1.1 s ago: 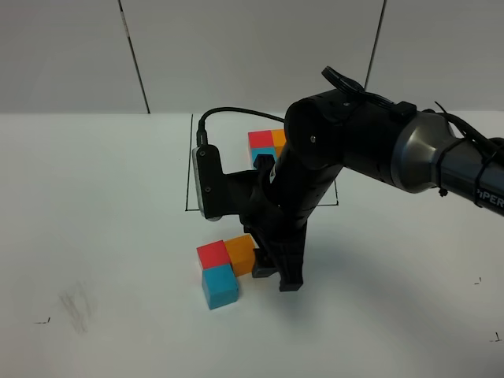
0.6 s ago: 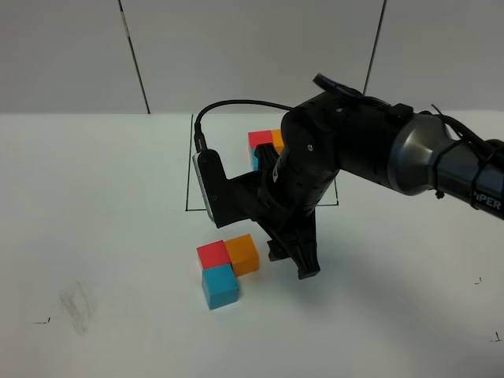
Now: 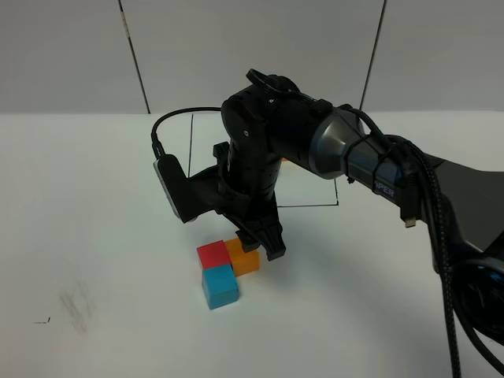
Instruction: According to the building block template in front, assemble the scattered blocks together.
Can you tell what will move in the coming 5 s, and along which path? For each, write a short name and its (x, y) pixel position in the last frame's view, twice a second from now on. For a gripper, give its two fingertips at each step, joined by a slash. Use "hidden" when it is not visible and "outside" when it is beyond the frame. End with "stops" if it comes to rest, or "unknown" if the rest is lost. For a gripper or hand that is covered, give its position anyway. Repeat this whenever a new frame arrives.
red cube: (215, 261) (215, 261) (215, 261) (215, 264) (216, 267) (225, 262) (239, 250) (245, 244) (251, 239) stops
blue cube: (220, 287) (220, 287) (220, 287) (222, 290) (225, 294) (233, 288) (246, 276) (250, 269) (254, 263) stops
orange cube: (242, 255) (242, 255) (242, 255) (242, 258) (243, 260) (252, 255) (266, 245) (272, 241) (279, 236) (281, 236) (282, 239)
black robot gripper: (250, 249)/(237, 214) (248, 262)/(235, 228) (250, 272)/(237, 237) (250, 277)/(238, 246) (250, 277)/(239, 250) (258, 271)/(248, 245) (272, 260)/(264, 234) (277, 256)/(271, 230) (282, 252)/(278, 226) (284, 255)/(281, 225) (285, 263)/(282, 225)

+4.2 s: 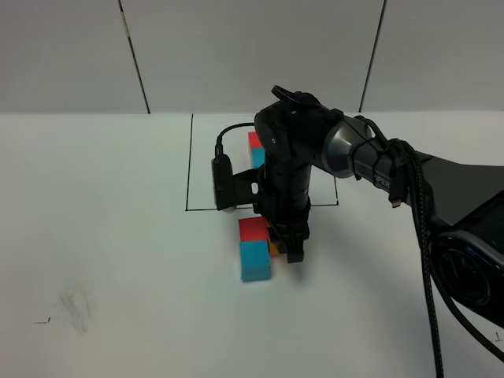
black robot gripper: (283, 250)/(281, 224) (284, 259)/(281, 225) (285, 267)/(282, 225) (287, 270)/(283, 222) (291, 251)/(287, 206) outside outside outside outside outside outside

